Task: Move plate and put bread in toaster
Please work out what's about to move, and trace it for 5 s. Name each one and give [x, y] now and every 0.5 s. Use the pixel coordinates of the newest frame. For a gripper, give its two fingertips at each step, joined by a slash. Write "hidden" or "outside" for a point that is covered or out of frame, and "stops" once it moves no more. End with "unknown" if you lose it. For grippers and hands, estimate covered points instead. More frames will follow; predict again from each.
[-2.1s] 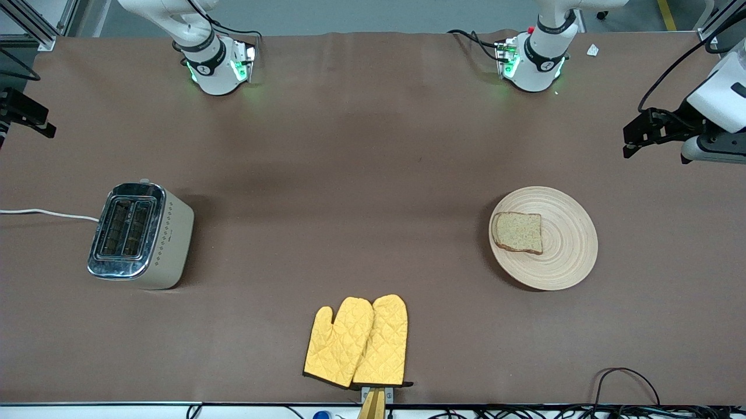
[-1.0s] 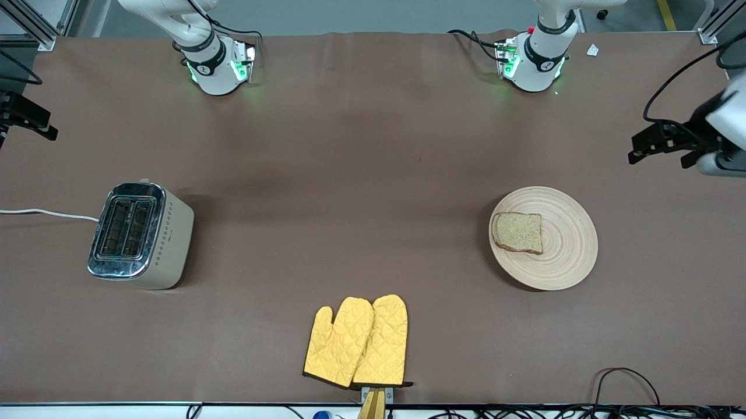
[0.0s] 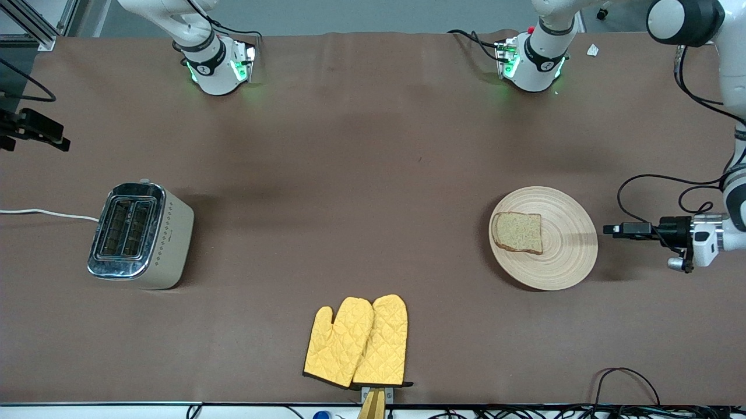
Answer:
round wooden plate: [543, 237] [543, 237] [543, 238] [537, 240] [511, 244] [464, 253] [386, 262] [329, 254] [301, 241] stops
slice of bread: [519, 232] [519, 232] [518, 232] [511, 235] [485, 238] [438, 247] [360, 259] [304, 253] [278, 241] stops
robot's left gripper: [604, 230]/[613, 234] [592, 234]/[598, 238] [585, 241]/[589, 243] [587, 243]/[588, 243] [563, 247]/[563, 248] [514, 255]/[515, 256] [430, 269]/[432, 269] [362, 244]/[364, 244] [342, 235]/[344, 235] [337, 236]/[347, 237] [366, 253]/[386, 257]
robot's right gripper: [17, 147]/[67, 147] [36, 168]/[85, 167] [73, 180]/[117, 176] [103, 183]/[140, 182] [131, 197]/[166, 198] [143, 202]/[178, 204] [145, 204]/[180, 206] [144, 203]/[179, 206] [163, 218]/[195, 223] [202, 231]/[234, 234] [228, 240]/[257, 242]

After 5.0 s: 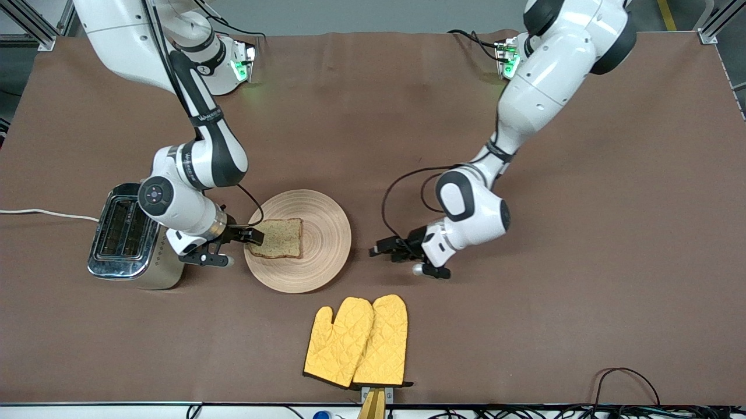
slice of bread: [276, 237] [276, 237] [277, 237] [277, 238] [277, 238] [278, 239] [267, 236] [213, 223] [153, 213] [123, 210] [118, 210]
robot's left gripper: [369, 253]/[389, 258] [451, 261]/[473, 273] [510, 257]/[541, 272] [582, 227]/[626, 238] [604, 183]/[655, 192] [617, 169]/[668, 177] [609, 157]/[663, 165] [620, 156]/[672, 162] stops
robot's right gripper: [229, 240]/[258, 242] [238, 240]/[259, 242] [246, 240]/[257, 241] [247, 240]/[255, 241] [246, 240]/[256, 241] [252, 240]/[253, 240] [248, 235]/[249, 235] [184, 216]/[185, 216] [112, 201]/[113, 201] [98, 212]/[100, 213] [93, 212]/[95, 213]

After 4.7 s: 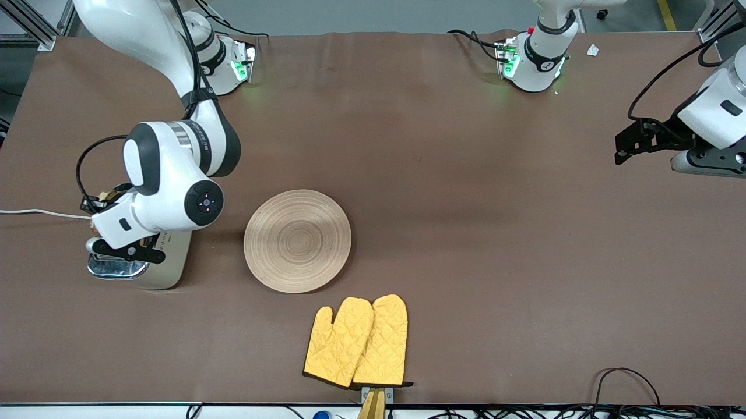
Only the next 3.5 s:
slice of bread: [120, 210] [118, 211] [119, 218] [125, 227] [129, 232] stops
robot's right gripper: [96, 212]/[98, 213] [94, 213]/[95, 214] [100, 214]/[101, 214] [105, 219]/[108, 220] [98, 225]/[120, 231] [117, 216]/[159, 229] [104, 167]/[153, 185] [20, 150]/[73, 157]

